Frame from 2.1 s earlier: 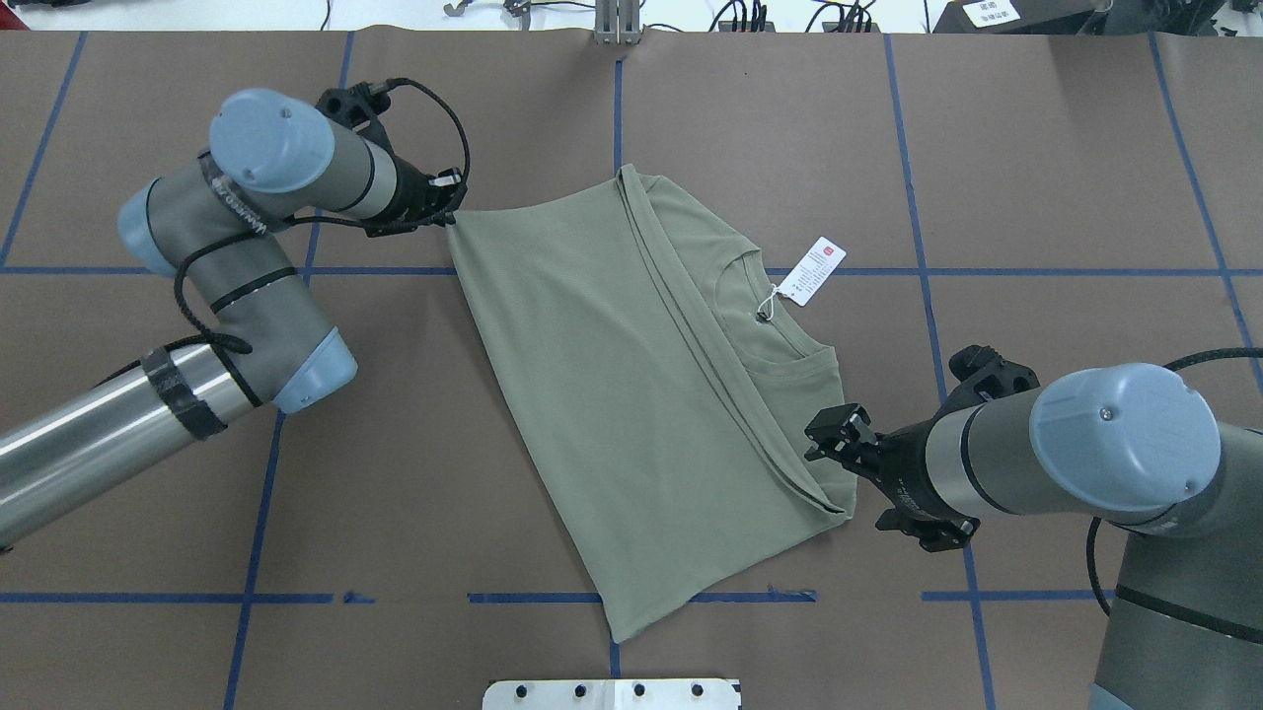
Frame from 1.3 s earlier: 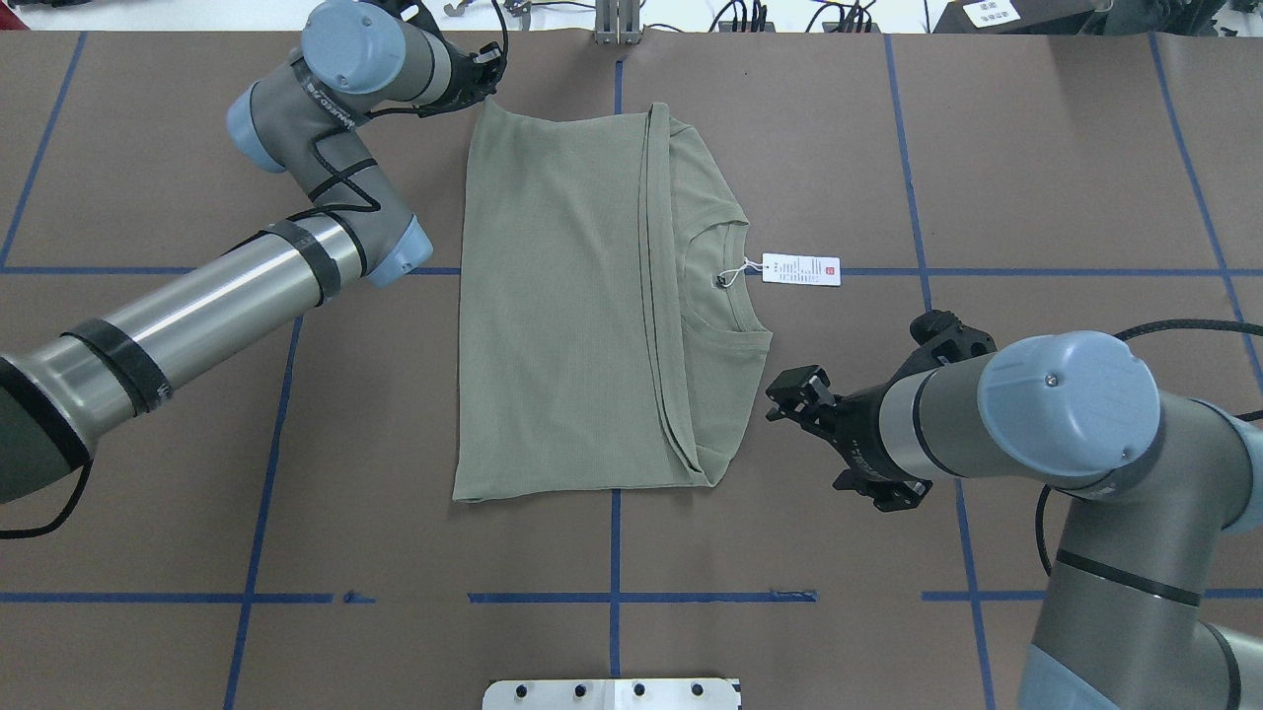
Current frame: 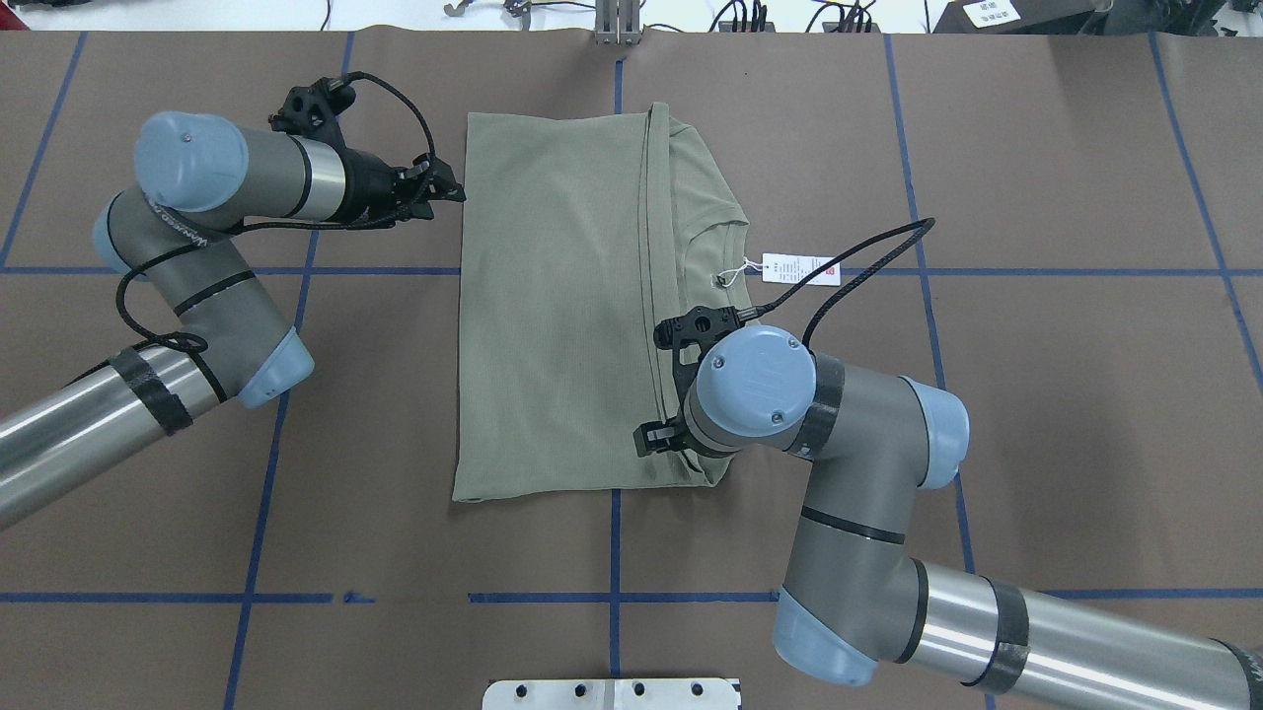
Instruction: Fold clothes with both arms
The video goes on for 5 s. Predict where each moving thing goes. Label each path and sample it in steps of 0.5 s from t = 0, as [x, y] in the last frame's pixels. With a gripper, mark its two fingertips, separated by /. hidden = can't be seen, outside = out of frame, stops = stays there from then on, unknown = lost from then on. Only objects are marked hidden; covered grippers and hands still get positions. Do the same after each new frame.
robot's left gripper: [433, 211]/[463, 195] [431, 212]/[461, 196] [434, 208]/[464, 191] [425, 213]/[456, 196] [400, 238]/[431, 222] [394, 241]/[425, 225] [394, 240]/[425, 223] [395, 238]/[427, 220] [398, 234]/[431, 216] [400, 244]/[435, 225] [390, 253]/[428, 232]
robot's right gripper: [661, 444]/[732, 425] [672, 450]/[741, 427] [778, 438]/[844, 406] [757, 416]/[825, 384] [663, 372]/[731, 347] [666, 340]/[731, 318] [704, 297]/[768, 274] [739, 239]/[804, 213] [710, 293]/[781, 291] [686, 378]/[754, 408] [689, 421]/[748, 465]

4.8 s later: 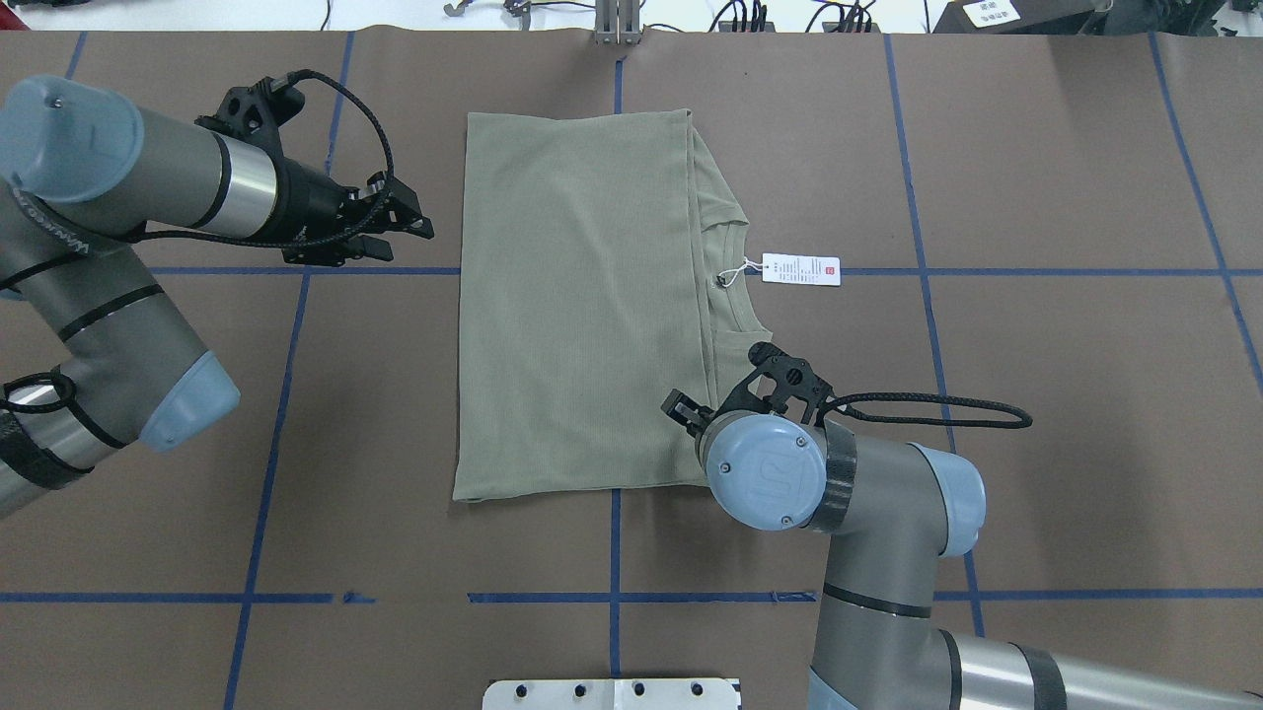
olive green shirt: [602, 304] [602, 304] [602, 304] [603, 305] [610, 314] [614, 319] [614, 319] [614, 319] [618, 338] [625, 397] [627, 403]
robot's left gripper: [394, 251]/[431, 231] [389, 254]/[427, 233] [390, 253]/[428, 232] [399, 257]/[435, 232] [434, 386]/[469, 357] [460, 506]/[494, 479] [468, 523]/[499, 499] [476, 510]/[493, 498] [484, 498]/[486, 497] [489, 571]/[490, 570] [499, 537]/[501, 535]
robot's right gripper: [688, 413]/[749, 455] [691, 433]/[744, 474] [716, 455]/[719, 458] [721, 456]/[724, 458] [738, 460]/[740, 462] [734, 462]/[737, 465] [736, 464]/[739, 466] [737, 463]/[740, 466] [734, 470]/[737, 472] [741, 548]/[744, 550] [757, 495]/[760, 498]

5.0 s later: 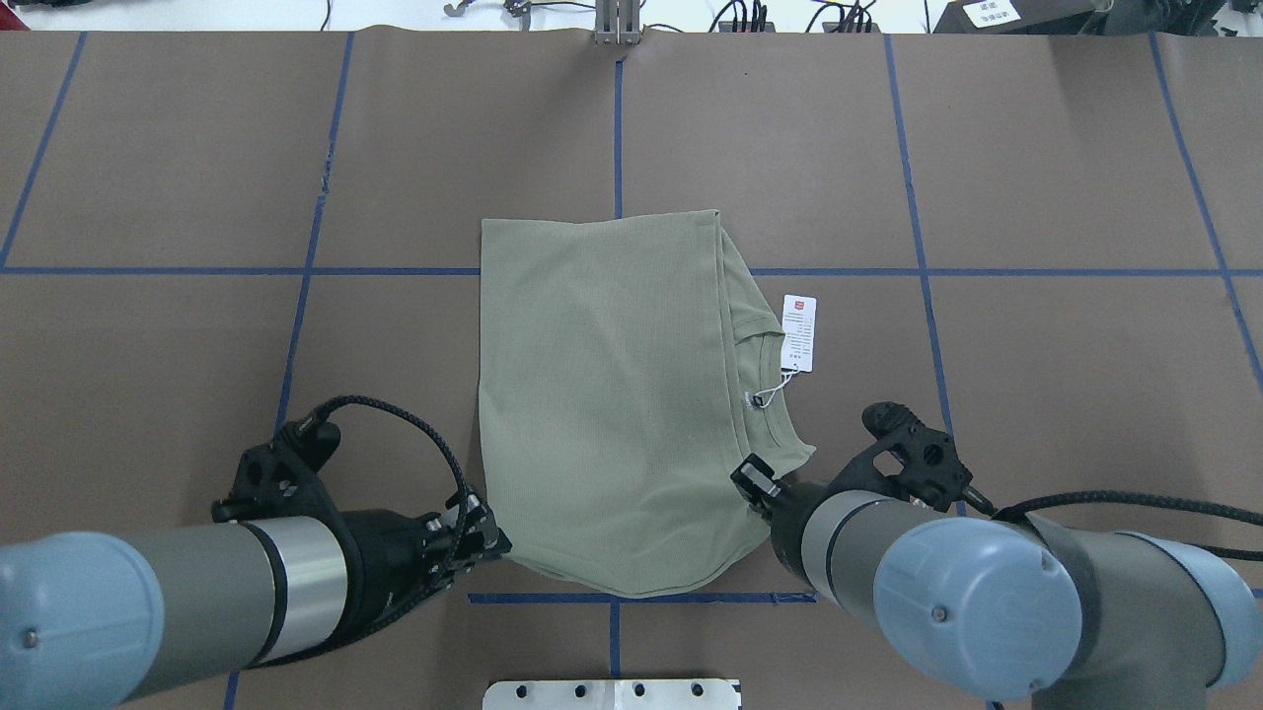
olive green shirt: [628, 404] [624, 351] [627, 333] [624, 324] [616, 305] stops
robot's left gripper: [499, 541]/[501, 540] [497, 384]/[498, 383] [490, 297]/[491, 295] [487, 231]/[489, 230] [458, 185]/[481, 173] [404, 163]/[464, 141] [254, 166]/[319, 166] outside/[69, 152] outside outside outside
robot's right gripper: [757, 498]/[760, 501] [744, 363]/[747, 365] [709, 279]/[712, 282] [704, 242]/[706, 244] [709, 178]/[742, 193] [797, 125]/[861, 146] [944, 131]/[1009, 148] [1149, 197]/[1214, 198] [1244, 260]/outside outside outside

